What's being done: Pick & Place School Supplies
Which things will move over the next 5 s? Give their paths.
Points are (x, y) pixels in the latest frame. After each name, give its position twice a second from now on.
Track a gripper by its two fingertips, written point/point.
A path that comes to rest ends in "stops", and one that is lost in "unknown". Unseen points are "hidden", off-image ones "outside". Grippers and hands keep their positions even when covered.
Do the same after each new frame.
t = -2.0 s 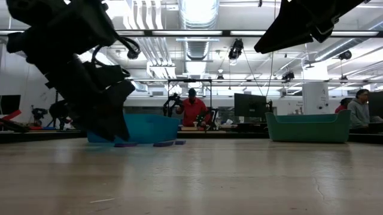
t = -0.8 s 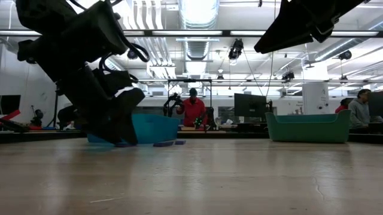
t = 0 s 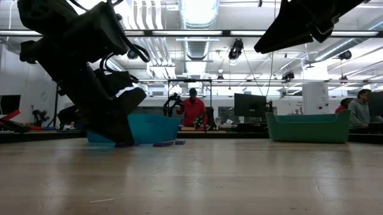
purple eraser: (127, 145) (129, 145) (156, 99) (183, 54) (197, 27) (192, 28) (190, 29) (190, 30) (187, 34) (187, 32) (188, 25)
robot's left gripper: (125, 145)/(130, 145) (128, 142)/(133, 141) (150, 113)/(154, 111) (188, 55)/(188, 51) (199, 23)/(199, 14) (190, 25)/(189, 24) (189, 25)/(189, 24) (188, 26)/(189, 25) (186, 30)/(187, 29) (185, 27)/(185, 25) (187, 20)/(187, 18)
robot's right gripper: (257, 50)/(261, 52) (257, 50)/(261, 52) (257, 50)/(261, 51) (256, 50)/(261, 51) (256, 50)/(261, 51) (256, 50)/(261, 51) (253, 46)/(258, 51) (246, 36)/(252, 47) outside/(230, 10) (222, 8)/(226, 23) (213, 11)/(217, 22)

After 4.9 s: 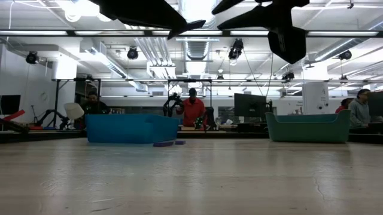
purple eraser: (187, 28) (193, 14) (196, 15) (198, 11) (201, 7) (201, 8) (201, 10) (201, 10) (206, 11) (228, 14) hidden
robot's left gripper: (185, 24)/(185, 22) (192, 12)/(192, 10) (194, 14)/(195, 12) (195, 10)/(196, 8) (200, 1)/outside (200, 3)/outside (200, 4)/(201, 1) (200, 4)/(201, 1) (200, 7)/outside (191, 17)/(191, 6) (190, 17)/(190, 4)
robot's right gripper: (215, 14)/(219, 26) (211, 7)/(214, 17) outside/(211, 9) outside/(212, 10) (208, 1)/(211, 11) (208, 2)/(210, 13) (209, 7)/(209, 8) (209, 6)/(209, 8) (209, 6)/(209, 8) outside (315, 16)/(315, 17)

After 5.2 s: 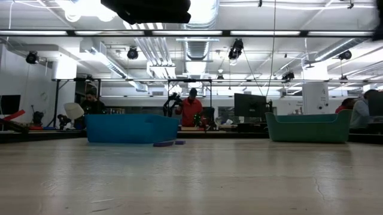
robot's left gripper: (190, 17)/(190, 4) (189, 19)/(191, 3) (188, 22)/(190, 8) (187, 24)/(189, 9) (187, 24)/(189, 9) (187, 24)/(189, 9) (181, 28)/(190, 18) (176, 73)/(188, 64) (176, 78)/(183, 76) (168, 91)/(180, 82) (160, 95)/(172, 91)
robot's right gripper: outside outside outside outside outside outside outside outside (304, 8)/(304, 9) (285, 23)/(286, 24) (271, 32)/(275, 32)

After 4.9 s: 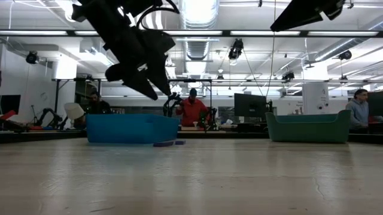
purple eraser: (163, 144) (163, 144) (163, 144) (163, 144) (165, 144) (166, 144) (179, 133) (191, 124) (203, 100) (220, 57) (234, 35)
robot's left gripper: (156, 97)/(169, 93) (160, 114)/(173, 114) (157, 133)/(170, 134) (156, 143)/(170, 145) (158, 144)/(167, 146) (159, 144)/(165, 145) (174, 132)/(179, 133) (186, 120)/(191, 121) (198, 101)/(202, 103) (216, 52)/(219, 56) (224, 37)/(228, 41)
robot's right gripper: (272, 30)/(276, 30) (269, 33)/(274, 34) (270, 34)/(274, 35) (270, 35)/(274, 35) (270, 35)/(274, 35) (271, 36)/(274, 37) (271, 37)/(274, 38) (270, 38)/(276, 40) (270, 39)/(278, 43) (266, 34)/(276, 43) (250, 4)/(257, 21)

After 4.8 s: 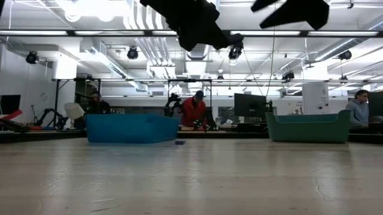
purple eraser: (232, 40) (238, 28) (241, 23) (243, 18) (245, 15) (245, 16) (245, 17) (245, 17) (244, 18) (242, 19) (251, 18)
robot's left gripper: (223, 40)/(226, 45) (229, 27)/(233, 32) (241, 14)/(245, 18) (242, 10)/(246, 14) (242, 10)/(246, 15) (242, 11)/(246, 16) (243, 8)/(249, 17) (243, 9)/(249, 18) (242, 12)/(248, 21) (217, 19)/(224, 29) (208, 26)/(212, 39)
robot's right gripper: (254, 12)/(261, 27) (250, 3)/(257, 21) (251, 4)/(257, 20) (253, 9)/(256, 16) (254, 13)/(254, 13) (254, 13)/(255, 13) (254, 13)/(254, 14) (254, 13)/(254, 13) (254, 13)/(255, 13) (253, 9)/(254, 10) (257, 9)/(257, 10)

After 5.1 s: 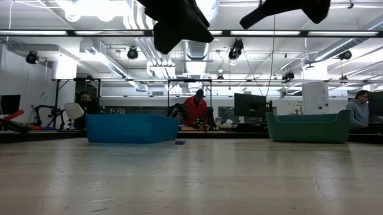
robot's left gripper: (207, 26)/(211, 39) (216, 7)/(220, 11) (206, 19)/(208, 22) (216, 11)/(215, 10) (215, 6)/(214, 6) (216, 10)/(216, 11) (217, 13)/(217, 14) (206, 22)/(210, 25) (190, 37)/(200, 37) (183, 76)/(193, 74) (175, 89)/(186, 88)
robot's right gripper: (262, 12)/(262, 13) (327, 36)/(327, 37) outside outside outside outside outside outside outside outside outside

